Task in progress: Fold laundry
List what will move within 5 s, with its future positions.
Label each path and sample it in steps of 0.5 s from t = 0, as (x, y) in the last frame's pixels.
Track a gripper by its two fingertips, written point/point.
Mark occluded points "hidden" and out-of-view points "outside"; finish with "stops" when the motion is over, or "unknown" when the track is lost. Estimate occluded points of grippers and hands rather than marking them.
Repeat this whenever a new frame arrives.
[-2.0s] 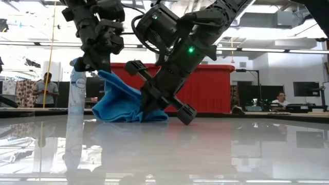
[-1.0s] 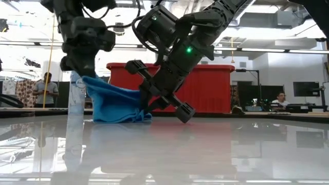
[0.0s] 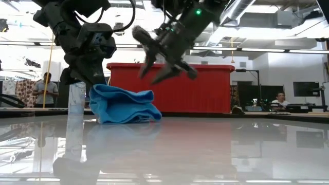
blue cloth: (123, 105) (123, 106) (123, 106) (122, 106) (123, 104) (127, 104) (130, 107) (131, 106) (131, 106) (128, 110) (130, 112)
robot's left gripper: (105, 91)/(106, 91) (106, 92)/(106, 91) (106, 92)/(107, 91) (107, 92)/(107, 91) (104, 91)/(104, 91) (106, 87)/(106, 87) (103, 92)/(106, 87) (94, 91)/(98, 76) (114, 72)/(121, 62) (111, 106)/(119, 103) (103, 109)/(109, 109)
robot's right gripper: (139, 77)/(149, 84) (147, 89)/(159, 95) (145, 89)/(159, 96) (144, 96)/(150, 99) (148, 81)/(148, 82) (161, 96)/(162, 96) (164, 95)/(167, 96) (156, 73)/(163, 77) (137, 75)/(143, 78) (145, 107)/(151, 108) (154, 122)/(159, 122)

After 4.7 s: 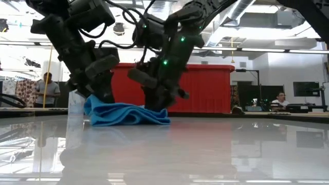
blue cloth: (125, 113) (132, 112) (137, 112) (141, 112) (145, 113) (141, 112) stops
robot's left gripper: (106, 110)/(113, 108) (108, 93)/(114, 90) (120, 88)/(127, 82) (119, 100)/(127, 95) (117, 122)/(125, 118) (122, 110)/(130, 104) (126, 100)/(134, 92) (136, 98)/(145, 93) (139, 100)/(144, 96) (134, 111)/(138, 107) (132, 126)/(135, 123)
robot's right gripper: (149, 122)/(155, 123) (155, 112)/(160, 113) (138, 80)/(143, 83) (145, 107)/(150, 109) (158, 121)/(162, 122) (159, 68)/(163, 72) (202, 54)/(203, 58) (233, 34)/(234, 42) (235, 23)/(241, 31) (233, 30)/(239, 35) (231, 35)/(238, 39)

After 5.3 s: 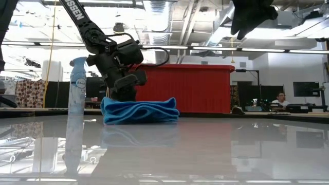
blue cloth: (139, 111) (143, 102) (146, 94) (142, 107) (141, 108) (139, 108) (137, 109) (134, 110) (131, 110) stops
robot's left gripper: (133, 125)/(133, 124) (149, 90)/(149, 90) (150, 78)/(150, 78) (143, 102)/(143, 102) (127, 107)/(123, 105) (121, 66)/(121, 64) (115, 79)/(119, 75) (125, 97)/(128, 93) (125, 101)/(129, 96) stops
robot's right gripper: (231, 35)/(238, 39) (229, 35)/(236, 39) (230, 40)/(237, 42) (229, 58)/(235, 58) (209, 67)/(214, 72) (173, 75)/(182, 85) (163, 103)/(175, 114) (164, 105)/(168, 108) (155, 74)/(159, 81) (170, 89)/(180, 98) (155, 92)/(166, 104)

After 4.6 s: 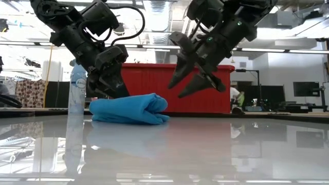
blue cloth: (130, 110) (128, 110) (126, 111) (123, 108) (125, 105) (119, 109) (116, 109) (119, 109) (120, 107) (117, 99) (108, 97)
robot's left gripper: (125, 101)/(129, 97) (125, 101)/(129, 97) (125, 101)/(130, 97) (126, 101)/(131, 96) (125, 101)/(131, 95) (116, 90)/(123, 87) (107, 91)/(113, 90) (108, 118)/(112, 116) (118, 100)/(118, 100) (122, 69)/(122, 69) (111, 72)/(107, 69)
robot's right gripper: (168, 87)/(178, 96) (155, 93)/(166, 104) (149, 102)/(159, 113) (147, 98)/(148, 99) (142, 85)/(144, 87) (149, 91)/(155, 97) (150, 92)/(157, 99) (152, 94)/(159, 100) (154, 96)/(161, 101) (154, 96)/(160, 101) (147, 86)/(150, 92)

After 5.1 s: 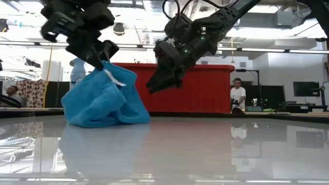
blue cloth: (104, 98) (95, 96) (69, 100) (63, 101) (63, 101) (59, 107) (51, 107) (51, 107) (51, 107) (52, 107) (64, 111)
robot's left gripper: (110, 69)/(103, 67) (87, 64)/(69, 60) (17, 64)/outside (67, 58)/(62, 55) (58, 46)/(55, 43) (19, 129)/(19, 129) (34, 69)/(34, 69) (85, 76)/(85, 76) (79, 86)/(79, 86) (64, 96)/(64, 96) (22, 101)/(22, 101)
robot's right gripper: (146, 86)/(150, 91) (142, 75)/(143, 83) (132, 76)/(134, 82) (150, 104)/(155, 109) (152, 107)/(156, 112) (143, 100)/(149, 106) (131, 87)/(137, 91) (134, 78)/(137, 81) (116, 96)/(118, 98) (126, 119)/(128, 119) (145, 133)/(144, 133)

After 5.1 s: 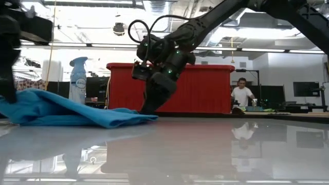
blue cloth: (67, 112) (71, 112) (74, 113) (87, 114) (96, 114) (96, 114) (95, 115) (106, 117) (113, 118) (114, 117) (116, 117)
robot's left gripper: (8, 101)/(8, 101) (54, 68)/(54, 68) (53, 102)/(53, 102) (49, 115)/(49, 115) (63, 100)/(63, 100) (64, 88)/(64, 88) (54, 105)/(54, 105) (53, 123)/(53, 123) (56, 123)/(56, 123) (59, 120)/(59, 120) (67, 117)/(67, 117)
robot's right gripper: (149, 136)/(148, 136) (159, 141)/(157, 141) (159, 140)/(157, 140) (159, 140)/(157, 141) (160, 140)/(157, 141) (164, 141)/(161, 142) (165, 143)/(161, 144) (184, 148)/(176, 150) (184, 133)/(179, 135) (170, 90)/(169, 93) (119, 39)/(120, 41)

